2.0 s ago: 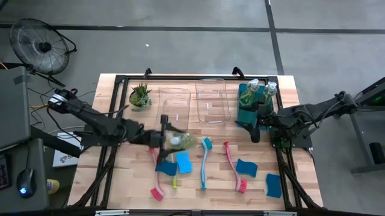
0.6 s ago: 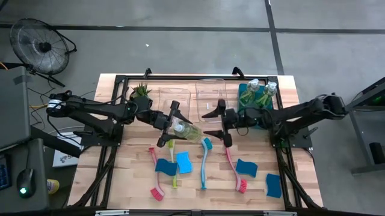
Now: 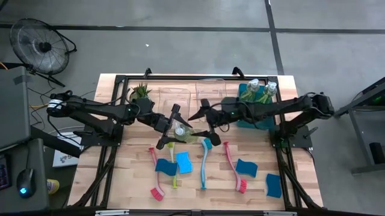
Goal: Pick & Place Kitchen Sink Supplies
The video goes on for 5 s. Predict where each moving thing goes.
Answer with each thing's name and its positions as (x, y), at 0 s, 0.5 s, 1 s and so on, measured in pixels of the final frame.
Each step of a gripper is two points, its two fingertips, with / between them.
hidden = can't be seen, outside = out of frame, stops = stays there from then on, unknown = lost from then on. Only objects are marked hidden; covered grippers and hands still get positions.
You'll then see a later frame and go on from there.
green soap bottle: (186, 134) (186, 132) (185, 131) (185, 132) (185, 132) (184, 132) (183, 131) (188, 123) (206, 109) (232, 104) (245, 104)
robot's left gripper: (192, 126)/(187, 140) (193, 126)/(188, 139) (193, 126)/(188, 139) (193, 126)/(188, 139) (193, 126)/(188, 139) (193, 126)/(188, 139) (193, 126)/(188, 139) (192, 119)/(187, 137) (183, 121)/(177, 139) (180, 129)/(175, 147) (181, 130)/(177, 147)
robot's right gripper: (191, 134)/(188, 120) (196, 137)/(192, 123) (196, 140)/(191, 125) (189, 141)/(185, 125) (185, 144)/(180, 129) (183, 142)/(180, 131) (183, 140)/(180, 132) (183, 127)/(183, 118) (198, 104)/(202, 96) (227, 105)/(231, 98) (240, 101)/(246, 97)

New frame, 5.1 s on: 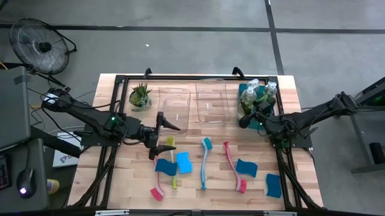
robot's right gripper: (241, 101)/(247, 97) (245, 103)/(251, 99) (246, 104)/(252, 101) (246, 106)/(252, 103) (247, 107)/(253, 104) (243, 110)/(250, 106) (242, 110)/(251, 104) (244, 108)/(253, 102) (245, 106)/(255, 100) (243, 108)/(252, 101) (243, 107)/(255, 98)

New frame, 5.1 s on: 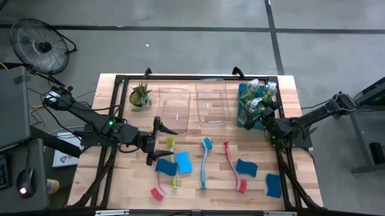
robot's left gripper: (178, 135)/(174, 153) (178, 135)/(174, 153) (178, 135)/(174, 153) (177, 136)/(172, 153) (166, 130)/(163, 147) (157, 126)/(155, 143) (156, 128)/(154, 144) (155, 130)/(153, 146) (150, 130)/(148, 146) (146, 133)/(145, 148) (146, 128)/(147, 144)
robot's right gripper: (243, 105)/(256, 96) (252, 94)/(268, 87) (255, 103)/(267, 91) (248, 127)/(258, 112) (240, 146)/(250, 130) (233, 164)/(239, 146) (213, 171)/(216, 157) (226, 155)/(235, 147) (227, 162)/(236, 153) (224, 161)/(233, 153) (224, 160)/(232, 153)

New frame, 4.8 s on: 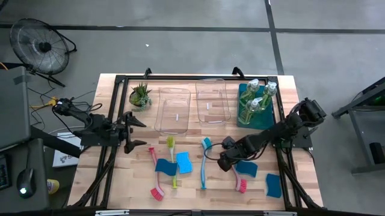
pink dish brush: (235, 170) (235, 170) (235, 170) (235, 170) (235, 170) (235, 170) (235, 170) (235, 170) (237, 165) (236, 161) (236, 162)
dark blue wavy sponge: (247, 168) (247, 168) (247, 168) (247, 168) (247, 168) (247, 168) (247, 168) (247, 168) (250, 164) (251, 161) (251, 161)
robot's left gripper: (146, 129)/(147, 144) (147, 127)/(146, 143) (150, 117)/(151, 134) (154, 114)/(155, 129) stops

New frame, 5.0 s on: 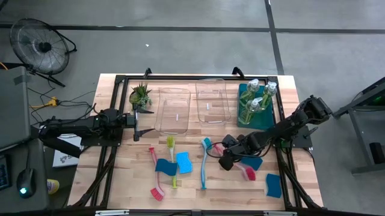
pink dish brush: (236, 162) (239, 163) (241, 162) (243, 163) (244, 165) (244, 166) (244, 165) (241, 162) (232, 154) (223, 146) (218, 138)
robot's right gripper: (225, 155)/(226, 154) (225, 156)/(226, 155) (224, 158)/(227, 153) (225, 158)/(229, 151) (227, 157)/(229, 153) (227, 157)/(229, 154) (226, 155)/(228, 152) (222, 151)/(223, 148) (215, 144)/(216, 141) (208, 139)/(209, 135) (205, 138)/(205, 133)

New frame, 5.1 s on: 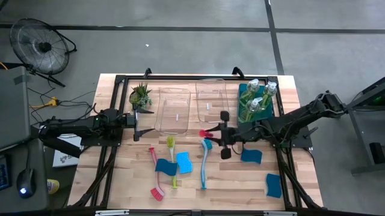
pink dish brush: (217, 134) (216, 123) (213, 109) (213, 103) (212, 100) (209, 101) (207, 101) (207, 101) (206, 102) stops
robot's right gripper: (204, 137)/(204, 132) (204, 130)/(203, 126) (200, 119)/(199, 116) (199, 110)/(197, 107) (201, 112)/(199, 109) (202, 111)/(200, 107) (204, 109)/(202, 105) (207, 106)/(204, 100) (208, 100)/(205, 93) (209, 91)/(211, 83) (207, 109)/(209, 100)

